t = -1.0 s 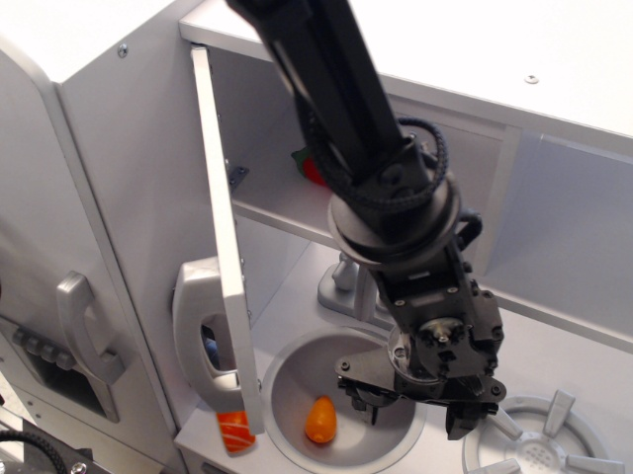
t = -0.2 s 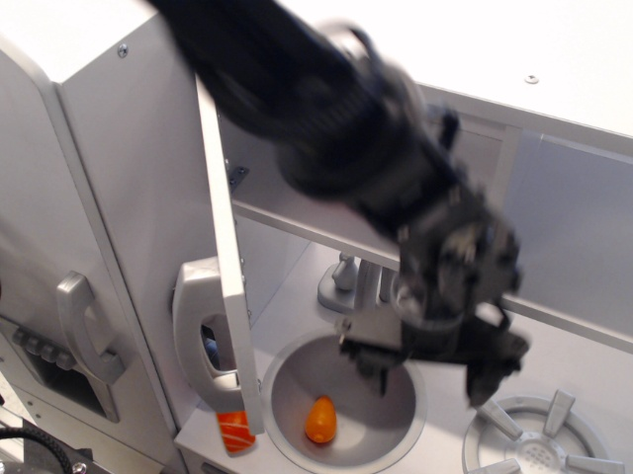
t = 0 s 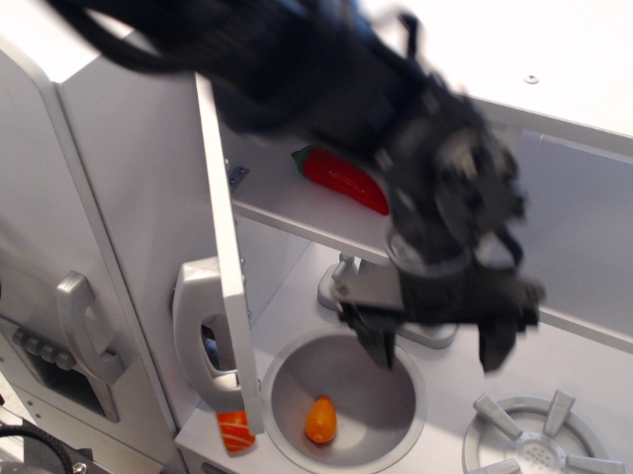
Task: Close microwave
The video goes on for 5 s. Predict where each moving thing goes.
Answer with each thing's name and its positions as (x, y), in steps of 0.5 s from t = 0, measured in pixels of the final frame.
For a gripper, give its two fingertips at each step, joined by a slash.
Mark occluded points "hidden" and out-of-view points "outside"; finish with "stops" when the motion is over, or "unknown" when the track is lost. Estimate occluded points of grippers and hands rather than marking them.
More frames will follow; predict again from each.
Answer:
white microwave door with grey handle: (224, 237) (224, 237) (224, 237) (224, 237) (224, 237) (231, 234) (269, 220) (308, 206) (315, 203) stops
black two-finger gripper: (387, 367)/(491, 371) (325, 279)/(437, 265) (251, 189)/(369, 156) (150, 140)/(264, 113) (127, 204)/(236, 184) (206, 252)/(309, 225) (281, 229)/(385, 196) (356, 205)/(461, 166) (287, 236)/(410, 202) (187, 279)/(296, 265) (215, 285)/(308, 291)

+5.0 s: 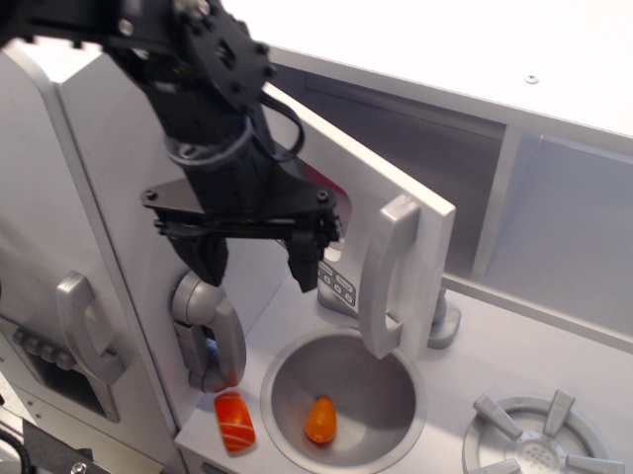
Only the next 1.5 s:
white microwave door with grey handle: (315, 203) (319, 200) (337, 183) (347, 169)
black two-finger gripper: (215, 285)/(308, 291) (265, 257)/(352, 265) (306, 231)/(394, 230) (324, 210)/(411, 201)

